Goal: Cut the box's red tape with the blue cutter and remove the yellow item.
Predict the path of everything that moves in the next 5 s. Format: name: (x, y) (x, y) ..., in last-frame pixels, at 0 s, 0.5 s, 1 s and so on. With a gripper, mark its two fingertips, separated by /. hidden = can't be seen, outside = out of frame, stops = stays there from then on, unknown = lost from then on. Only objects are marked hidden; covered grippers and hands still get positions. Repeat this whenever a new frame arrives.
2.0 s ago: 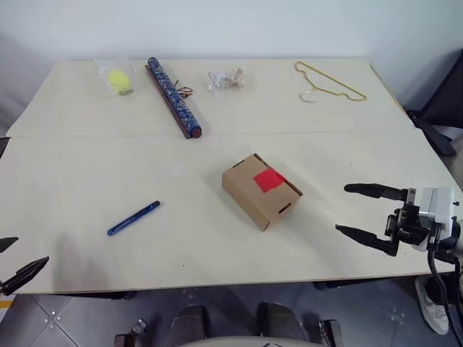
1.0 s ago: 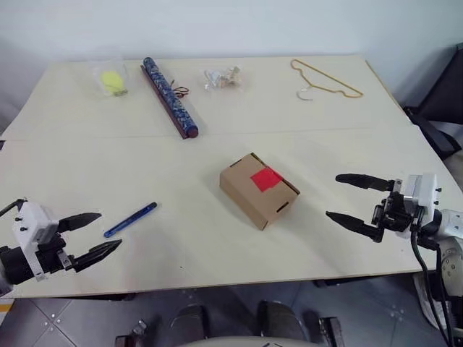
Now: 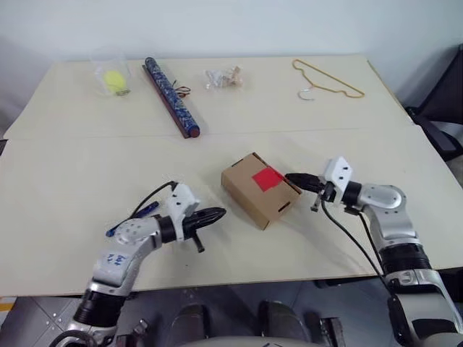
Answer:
cardboard box with red tape: (261, 191) (263, 188) (265, 185) (265, 185) (265, 185) (265, 185) (265, 185) (265, 185) (265, 185) (270, 186) (270, 186)
blue cutter: (132, 218) (132, 218) hidden (129, 221) (129, 221) (129, 221) (131, 221) (184, 243) (241, 254) (255, 251) (259, 248)
left gripper: (226, 210)/(225, 213) (221, 210)/(224, 217) (194, 209)/(203, 226) (36, 224)/(63, 245) (88, 218)/(106, 244) (119, 215)/(131, 231) (129, 222)/(131, 228) (181, 241)/(182, 249) (238, 252)/(238, 258) (246, 250)/(246, 256) (248, 247)/(249, 254)
right gripper: (285, 175)/(287, 177) (294, 170)/(294, 175) (317, 165)/(313, 179) (294, 198)/(297, 247) (298, 192)/(299, 239) (297, 189)/(296, 236) (295, 188)/(293, 234) (291, 201)/(292, 248) (276, 236)/(277, 249) (268, 248)/(268, 252) (260, 248)/(261, 252)

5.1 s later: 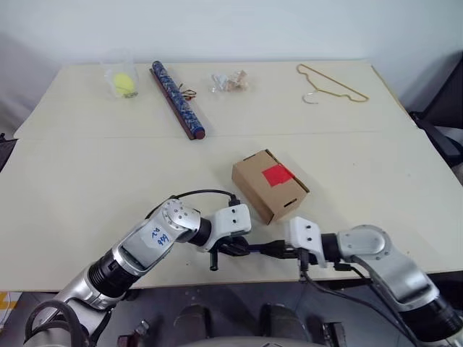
blue cutter: (260, 248) (258, 246) (257, 241) (266, 230) (276, 228) (279, 228) (279, 229) (280, 229) (321, 220) (330, 185) (306, 147)
left gripper: (249, 247)/(250, 253) (250, 244)/(250, 250) (253, 238)/(254, 245) (260, 225)/(257, 233) (270, 223)/(268, 231) (272, 223)/(269, 231) (271, 224)/(268, 232) (262, 224)/(258, 247) (238, 195)/(236, 212) (240, 172)/(240, 177) (260, 168)/(260, 171)
right gripper: (259, 248)/(259, 252) (251, 242)/(251, 246) (274, 226)/(273, 233) (286, 221)/(282, 240) (269, 226)/(268, 231) (270, 225)/(270, 229) (272, 228)/(272, 231) (284, 229)/(284, 233) (336, 223)/(336, 227) (342, 189)/(342, 193) (312, 150)/(312, 154)

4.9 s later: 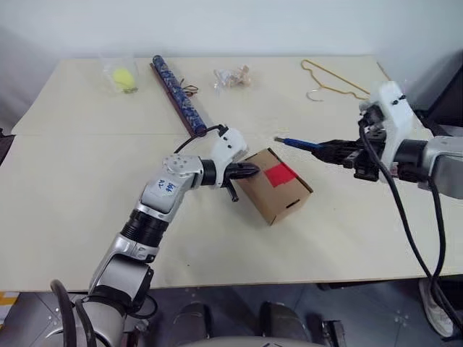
blue cutter: (305, 146) (309, 153) (298, 152) (297, 151) (295, 148) (293, 158) (295, 162) (292, 160) (291, 160) (298, 167) (302, 171)
left gripper: (259, 168)/(259, 171) (262, 167)/(262, 171) (260, 168)/(260, 171) (260, 168)/(260, 172) (260, 168)/(260, 172) (260, 169)/(260, 172) (261, 169)/(261, 173) (266, 170)/(266, 174) (269, 171)/(269, 174) (273, 169)/(273, 173) (273, 169)/(273, 173)
right gripper: (312, 149)/(312, 153) (312, 154)/(312, 158) (298, 153)/(298, 156) (298, 153)/(298, 157) (298, 151)/(298, 154) (297, 161)/(297, 165) (300, 168)/(299, 171) (297, 165)/(296, 168) (295, 165)/(294, 168) (305, 176)/(304, 179) (310, 181)/(309, 184)

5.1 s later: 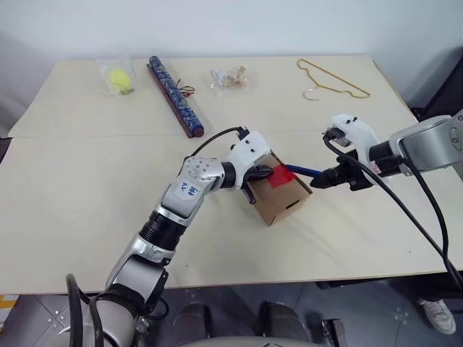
blue cutter: (302, 171) (313, 182) (308, 178) (305, 170) (307, 173) (310, 178) (313, 179) (316, 182) (326, 192) (338, 186) (358, 164)
left gripper: (273, 169)/(273, 173) (273, 169)/(273, 173) (274, 169)/(274, 173) (274, 169)/(274, 173) (273, 169)/(273, 173) (273, 169)/(273, 173) (273, 169)/(273, 173) (274, 169)/(274, 173) (274, 168)/(274, 172) (266, 169)/(266, 172) (230, 171)/(230, 174)
right gripper: (311, 181)/(310, 185) (320, 200)/(319, 204) (317, 197)/(316, 201) (314, 187)/(312, 191) (315, 190)/(314, 194) (319, 196)/(318, 200) (324, 199)/(323, 203) (329, 203)/(328, 207) (337, 213)/(336, 217) (349, 209)/(348, 213) (351, 185)/(351, 188)

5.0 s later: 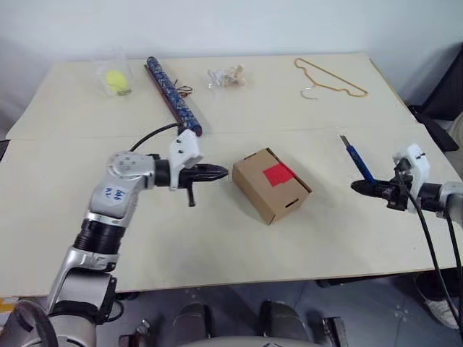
cardboard box with red tape: (272, 186) (272, 186) (266, 192) (257, 200) (252, 208) stops
blue cutter: (359, 163) (359, 181) (355, 187) (355, 187) (355, 187) (355, 187) (355, 187) (355, 187) (355, 187) (353, 186) (351, 185)
left gripper: (228, 171)/(228, 174) (218, 192)/(218, 195) (222, 200)/(222, 203) (228, 206)/(227, 210) (226, 216)/(226, 220) (219, 212)/(219, 215) (236, 204)/(236, 208) (253, 204)/(252, 207) (255, 203)/(255, 207) stops
right gripper: (352, 184)/(351, 187) (362, 173)/(358, 182) (334, 182)/(330, 192) (290, 208)/(289, 213) (277, 220)/(277, 224) (287, 216)/(285, 222) (294, 200)/(284, 211) (290, 201)/(275, 212) (290, 201)/(274, 212) (286, 200)/(271, 213) (282, 200)/(270, 214)

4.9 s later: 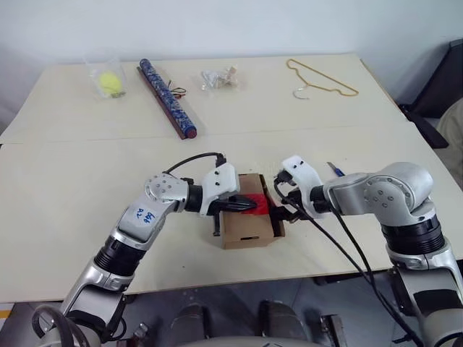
cardboard box with red tape: (250, 211) (256, 211) (268, 211) (271, 212) (276, 211) (280, 210) (287, 210) stops
left gripper: (257, 203)/(257, 207) (257, 203)/(257, 207) (257, 205)/(257, 208) (260, 205)/(260, 209) (263, 205)/(263, 209) (265, 205)/(265, 209) (270, 204)/(270, 207) (281, 197)/(281, 200) stops
right gripper: (282, 200)/(268, 213) (286, 200)/(276, 215) (297, 201)/(287, 212) (299, 204)/(287, 210) (299, 204)/(291, 209) (300, 204)/(294, 207) (305, 204)/(302, 207) (305, 205)/(302, 207) (304, 200)/(302, 203) (302, 192)/(302, 195) (313, 189)/(312, 192)

